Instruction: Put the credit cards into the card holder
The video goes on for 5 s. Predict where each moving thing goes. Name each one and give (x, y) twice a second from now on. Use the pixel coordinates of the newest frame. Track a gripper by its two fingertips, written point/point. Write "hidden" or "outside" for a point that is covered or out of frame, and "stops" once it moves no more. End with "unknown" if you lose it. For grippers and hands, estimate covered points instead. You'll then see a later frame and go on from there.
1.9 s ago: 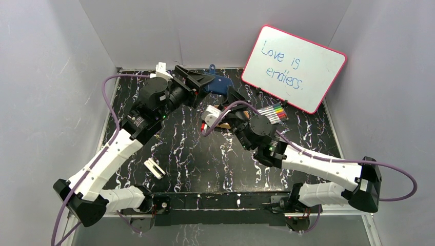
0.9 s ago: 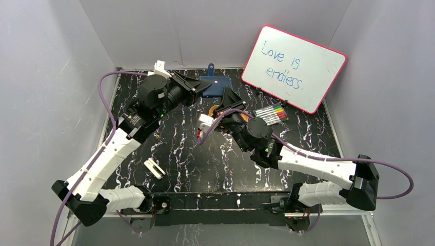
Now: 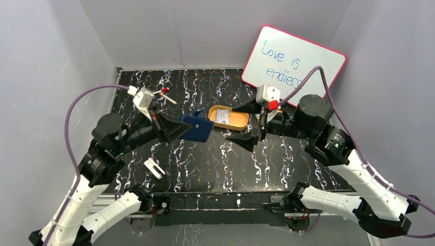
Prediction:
blue card holder: (196, 128) (203, 151) (205, 147) (208, 138) (209, 128) (208, 119) (209, 117) (205, 116) (197, 127) (195, 132) (196, 134)
robot's left gripper: (190, 123)/(192, 124) (199, 146)/(199, 149) (203, 143)/(203, 146) (204, 137)/(204, 140) (195, 127)/(200, 138) (202, 116)/(202, 124) (208, 117)/(208, 119) (205, 118)/(206, 119) (194, 130)/(195, 130) (192, 136)/(193, 137) (194, 137)/(196, 137)
robot's right gripper: (224, 135)/(230, 110) (217, 156)/(214, 135) (214, 155)/(210, 140) (212, 149)/(212, 146) (214, 135)/(214, 133) (211, 126)/(212, 125) (211, 123)/(211, 122) (214, 126)/(218, 121) (226, 128)/(233, 124) (218, 134)/(224, 130) (214, 131)/(218, 127)

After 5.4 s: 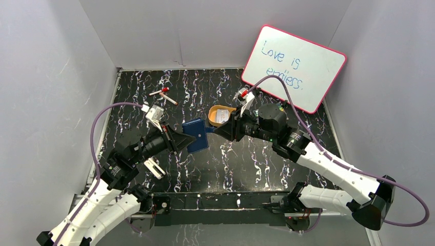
blue card holder: (196, 135) (195, 135) (195, 135) (197, 131) (198, 129) (198, 128) stops
robot's left gripper: (194, 136)/(195, 137) (194, 136)/(195, 137) (193, 136)/(195, 137) (195, 131)/(196, 131) (196, 129)/(197, 129) stops
robot's right gripper: (214, 130)/(217, 128) (214, 130)/(217, 128) (215, 129)/(215, 129) (215, 128)/(215, 128) (211, 127)/(211, 127) (209, 126)/(209, 126) (207, 126)/(207, 126) (206, 126)/(206, 126) (204, 126)/(204, 126) stops

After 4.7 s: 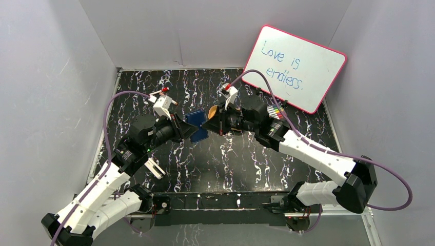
robot's right gripper: (202, 126)/(202, 126) (201, 126)/(201, 126) (200, 125)/(200, 125) (199, 125)/(199, 125) (198, 123)/(198, 123) (196, 122)/(196, 122) (195, 121)/(195, 121) (195, 121)/(195, 121) (194, 122)/(194, 122) (195, 123)/(195, 123) (193, 126)/(194, 126)

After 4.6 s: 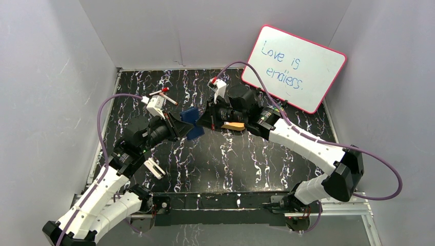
blue card holder: (192, 124) (194, 126) (195, 128) (196, 130) (197, 134) (202, 142) (202, 145) (203, 143) (199, 135) (191, 120) (190, 119)
robot's left gripper: (193, 125)/(194, 125) (193, 127)/(194, 127) (194, 129)/(196, 130) (194, 130)/(196, 131) (196, 136)/(197, 137) (201, 144)/(201, 145) (203, 143)/(203, 151) (203, 145)/(204, 152) (203, 146)/(203, 148) (192, 124)/(194, 124) (190, 123)/(192, 123)
robot's right gripper: (196, 124)/(196, 124) (192, 128)/(193, 127) (194, 131)/(198, 128) (200, 130)/(204, 127) (208, 131)/(214, 124) (208, 139)/(209, 132) (207, 139)/(207, 139) (208, 136)/(208, 136) (209, 137)/(209, 135) (209, 119)/(212, 116) (199, 120)/(200, 120)

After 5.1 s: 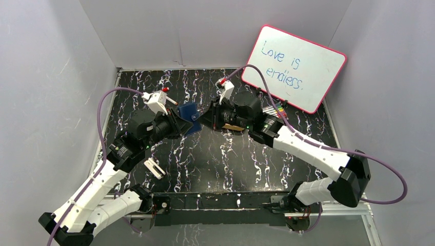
robot's right gripper: (197, 119)/(198, 118) (196, 114)/(196, 113) (192, 115)/(193, 115) (192, 116)/(193, 115) (193, 119)/(194, 118) (192, 119)/(194, 118) (190, 120)/(195, 118) (188, 119)/(192, 117) (191, 118)/(192, 118) (187, 120)/(190, 118) (197, 118)/(198, 117)

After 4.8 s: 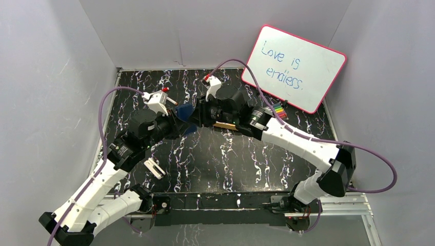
blue card holder: (186, 118) (186, 119) (187, 120) (188, 121) (187, 126) (193, 144) (198, 146) (199, 146) (203, 147) (219, 151) (217, 157)
robot's left gripper: (186, 124)/(189, 124) (188, 124)/(191, 124) (190, 125)/(192, 125) (189, 126)/(191, 126) (188, 129)/(190, 129) (197, 152)/(197, 153) (199, 150)/(199, 151) (201, 151)/(201, 153) (201, 150)/(202, 154) (169, 147)/(184, 142) (170, 143)/(186, 139)
robot's right gripper: (188, 119)/(191, 118) (197, 118)/(198, 117) (195, 119)/(196, 119) (192, 120)/(195, 119) (205, 125)/(213, 120) (220, 155)/(227, 143) (211, 162)/(214, 151) (208, 154)/(209, 148) (205, 154)/(206, 153) (222, 153)/(223, 153) (216, 163)/(218, 163)

